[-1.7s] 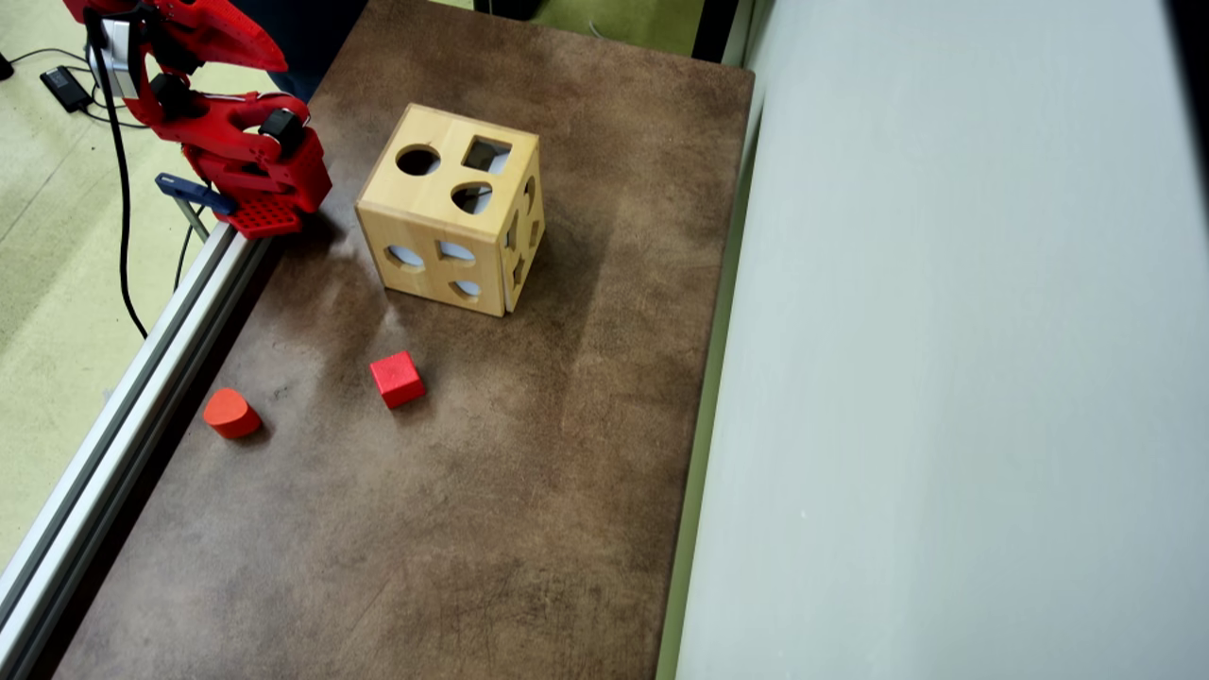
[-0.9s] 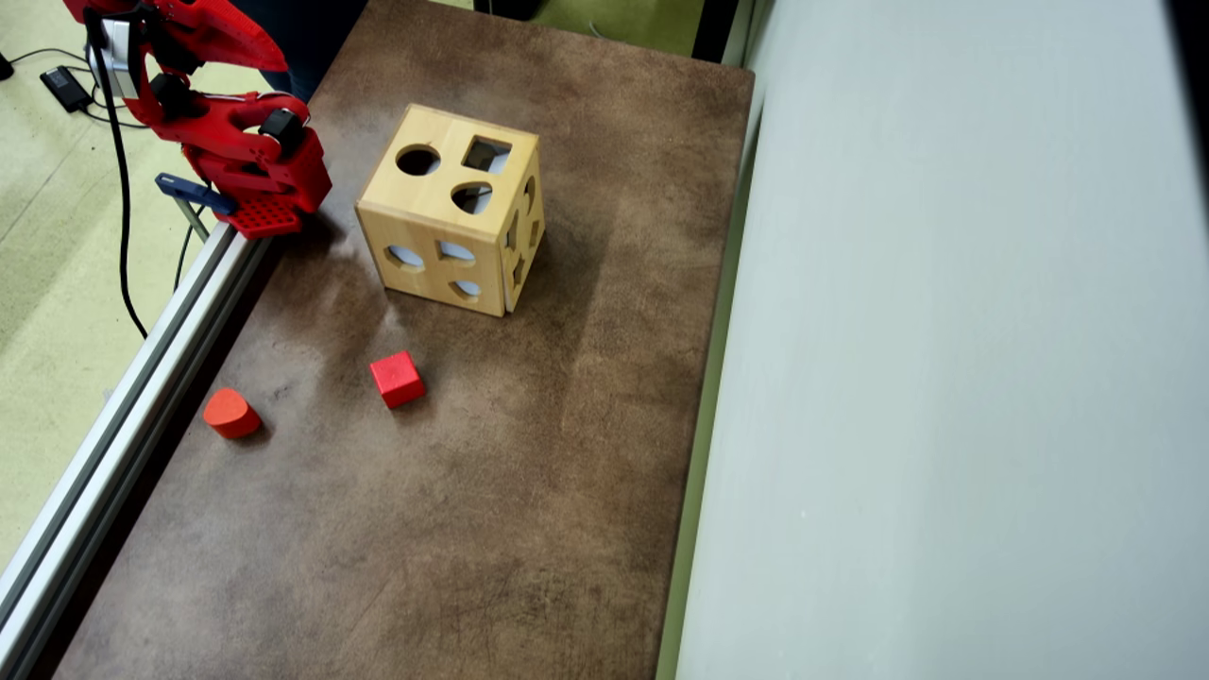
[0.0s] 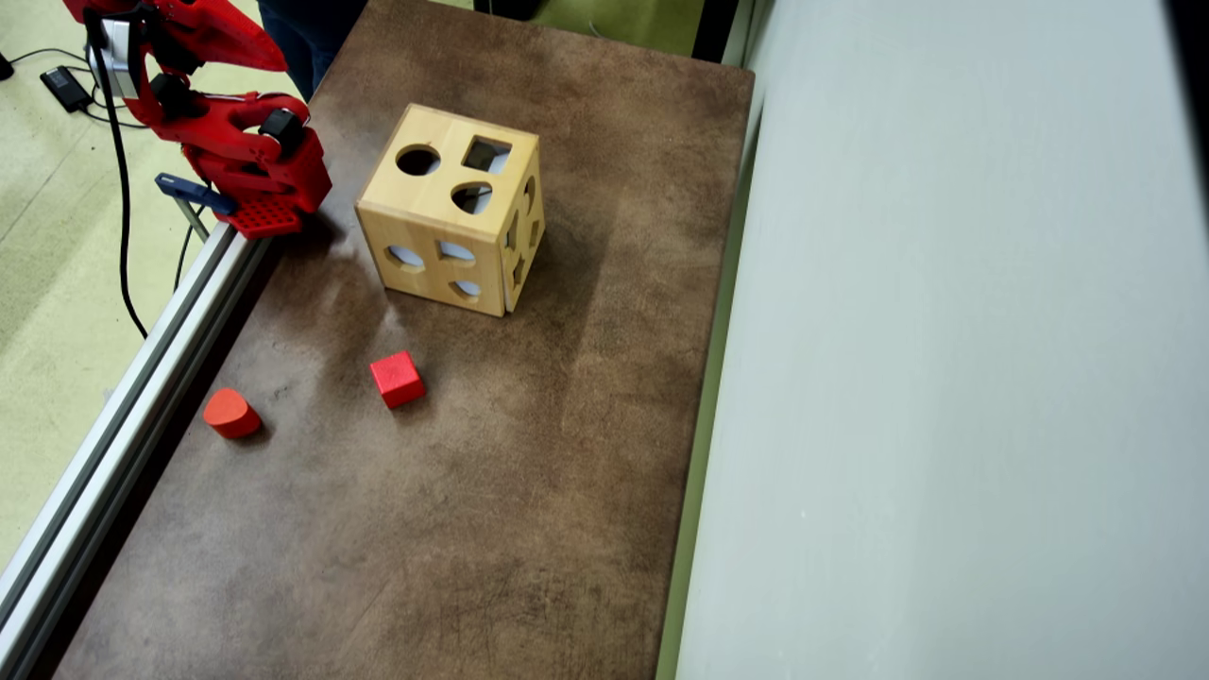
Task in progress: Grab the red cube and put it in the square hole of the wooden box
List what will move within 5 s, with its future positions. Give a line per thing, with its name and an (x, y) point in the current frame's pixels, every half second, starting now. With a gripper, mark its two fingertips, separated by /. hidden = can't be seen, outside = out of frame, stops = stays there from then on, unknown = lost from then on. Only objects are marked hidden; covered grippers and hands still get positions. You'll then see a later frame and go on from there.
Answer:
gripper: (294, 74)/(295, 73) (294, 75)/(295, 74) (356, 80)/(357, 79) (363, 262)/(364, 261) (374, 321)/(375, 320) (384, 363)/(384, 362) (389, 371)/(389, 370) (393, 376)/(391, 354) (360, 377)/(362, 338) (372, 384)/(372, 345) (383, 382)/(381, 344)

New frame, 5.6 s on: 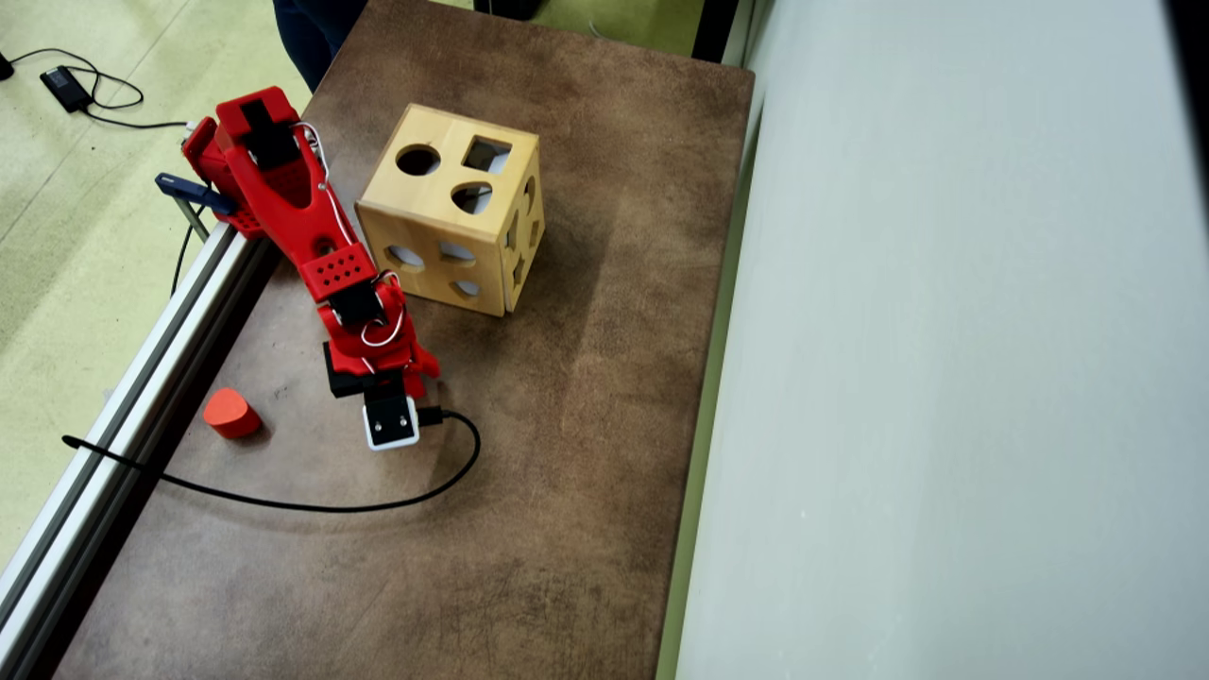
red cube: (397, 380) (397, 380) (336, 266) (395, 224) (454, 181) (480, 159) (482, 149) stops
gripper: (389, 394)/(387, 359) (384, 388)/(384, 363) (325, 272)/(340, 250) (383, 199)/(404, 180) (445, 183)/(460, 163) (463, 154)/(475, 135) (469, 151)/(480, 131) (468, 151)/(481, 132) (467, 156)/(481, 137) (467, 156)/(481, 137) (468, 154)/(486, 128)

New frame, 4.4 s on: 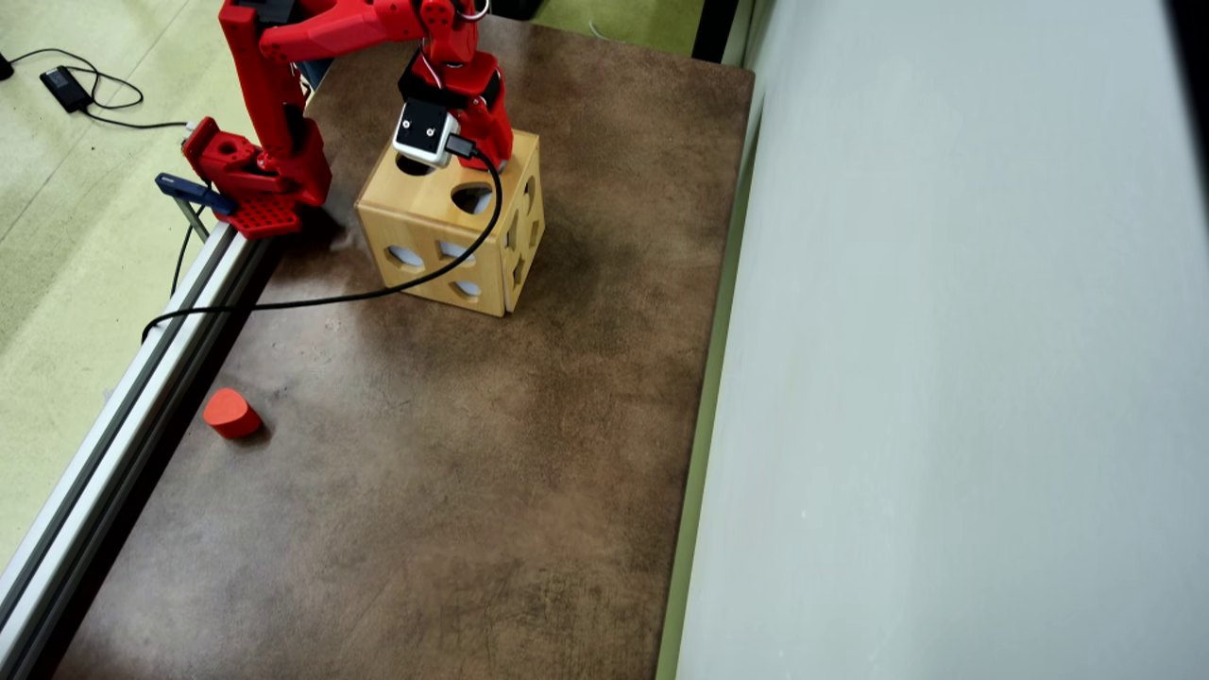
gripper: (467, 157)/(481, 138) (468, 154)/(486, 128) (468, 154)/(486, 128) (468, 154)/(481, 135) (468, 155)/(481, 136) (464, 159)/(484, 129) (416, 60)/(432, 18) (324, 45)/(333, 1) (289, 69)/(316, 29) (285, 80)/(290, 75) (284, 80)/(285, 80)

